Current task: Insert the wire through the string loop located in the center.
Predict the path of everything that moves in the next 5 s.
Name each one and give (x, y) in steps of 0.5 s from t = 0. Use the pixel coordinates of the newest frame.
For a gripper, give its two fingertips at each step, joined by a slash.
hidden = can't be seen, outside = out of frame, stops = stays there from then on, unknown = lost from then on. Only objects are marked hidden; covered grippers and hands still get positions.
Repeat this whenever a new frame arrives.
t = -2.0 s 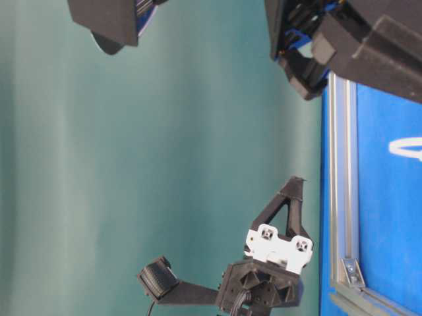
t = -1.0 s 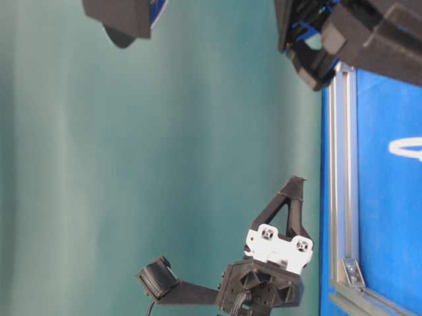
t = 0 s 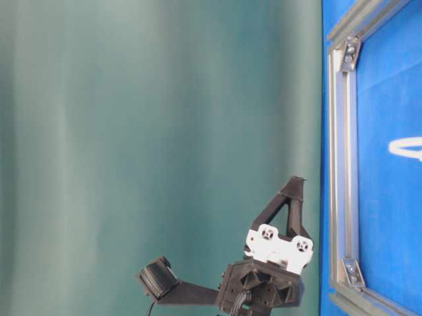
black wire with USB plug: hidden hidden (405, 100) (405, 100) (405, 100) (405, 104) (409, 122) (412, 139) (411, 159) (408, 172) (409, 172)
left gripper: (305, 179)/(295, 176) (305, 179)/(295, 175) (305, 178)/(295, 174) (305, 178)/(295, 174) (305, 178)/(295, 174) (305, 178)/(295, 174) (306, 178)/(295, 174) (306, 178)/(295, 174) (306, 178)/(295, 174) (312, 178)/(301, 175) (327, 180)/(316, 176)
right gripper: outside outside (396, 59)/(407, 49) (396, 59)/(407, 49) (396, 59)/(407, 49) (397, 64)/(408, 54) (402, 85)/(412, 76) (406, 107)/(416, 99) (405, 130)/(417, 123) (398, 145)/(414, 140) (399, 145)/(415, 139)

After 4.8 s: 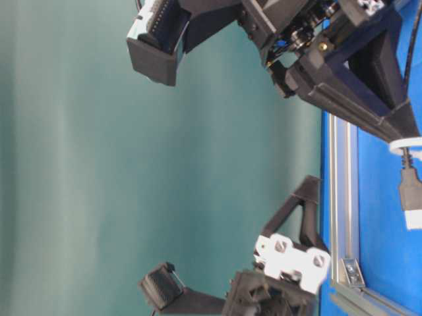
black wire with USB plug: (408, 172) (409, 172) (411, 172) (411, 171) (411, 169) (411, 169) (411, 169) (411, 169) (411, 169) (414, 167) (416, 167)
left gripper: (320, 179)/(310, 175) (338, 182)/(324, 177) (355, 184)/(339, 178) (380, 187)/(359, 179) (406, 190)/(380, 179) (421, 193)/(393, 179) (421, 194)/(396, 177) (421, 196)/(400, 176) (421, 195)/(400, 176) (421, 184)/(409, 171) (421, 183)/(412, 172)
right gripper: (398, 145)/(414, 140) (400, 144)/(415, 139) (401, 144)/(417, 139) (401, 144)/(417, 139) (401, 144)/(417, 139) (401, 144)/(417, 139) (401, 144)/(417, 139) (401, 144)/(417, 139) (401, 144)/(417, 139) (404, 143)/(419, 137) (402, 143)/(420, 130)

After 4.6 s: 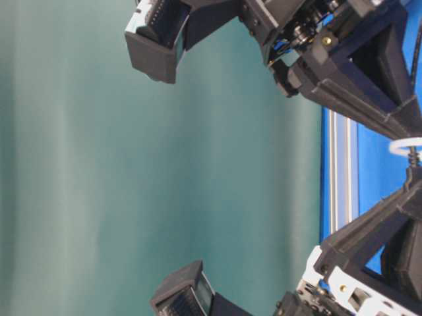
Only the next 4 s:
black wire with USB plug: (415, 167) (416, 166) (417, 165) (418, 165) (413, 238) (413, 267) (415, 284) hidden hidden
right gripper: (404, 143)/(419, 137) (402, 143)/(420, 128) (399, 143)/(421, 119) (396, 143)/(421, 110) (396, 143)/(421, 110) (399, 140)/(421, 106) (402, 137)/(421, 100) (388, 150)/(421, 128) (382, 144)/(421, 126)

